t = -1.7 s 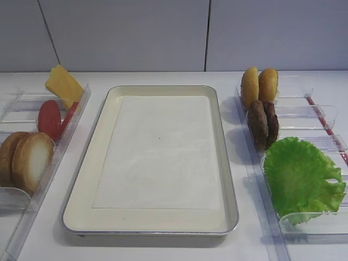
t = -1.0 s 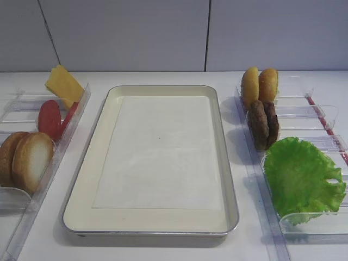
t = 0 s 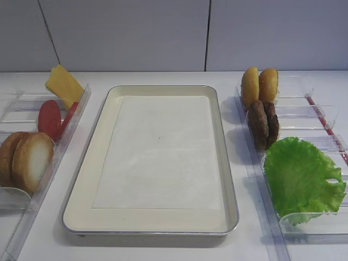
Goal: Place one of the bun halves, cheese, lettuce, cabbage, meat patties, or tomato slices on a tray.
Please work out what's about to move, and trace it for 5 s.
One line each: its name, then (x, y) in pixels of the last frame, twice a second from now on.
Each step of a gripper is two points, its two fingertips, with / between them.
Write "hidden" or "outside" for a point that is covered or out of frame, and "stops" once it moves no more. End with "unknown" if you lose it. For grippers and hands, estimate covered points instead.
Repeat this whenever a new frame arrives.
bun half with pale cut face: (33, 162) (33, 162) (33, 162) (33, 162) (33, 162) (33, 162) (33, 162) (33, 162) (33, 163) (33, 163) (31, 155)
robot's left gripper: outside outside outside/(29, 101) (10, 123)/(43, 126) (25, 131)/(57, 132) (25, 139)/(57, 142) (27, 142)/(56, 145) (29, 154)/(57, 156) (29, 155)/(49, 156) (27, 155)/(37, 156) (25, 151)/(35, 151)

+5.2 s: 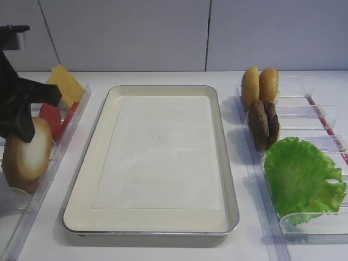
bun half with pale cut face: (30, 149) (49, 122) (118, 115) (154, 135) (168, 147) (166, 153) (163, 160) (161, 168) (159, 175) stops
robot's left gripper: (20, 139)/(31, 139) (38, 112)/(49, 111) (113, 111)/(121, 107) (147, 129)/(154, 125) (159, 141)/(165, 137) (156, 150)/(162, 146) (155, 160)/(161, 157) (150, 166)/(156, 164) (137, 175)/(157, 169) (133, 169)/(154, 166) (122, 108)/(144, 109)

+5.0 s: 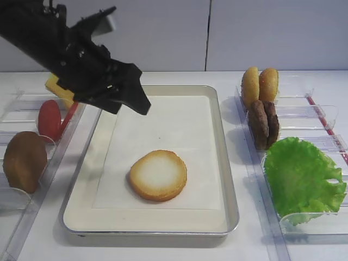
robot's left gripper: (128, 113)/(149, 114) (50, 15)/(80, 20) outside outside stops

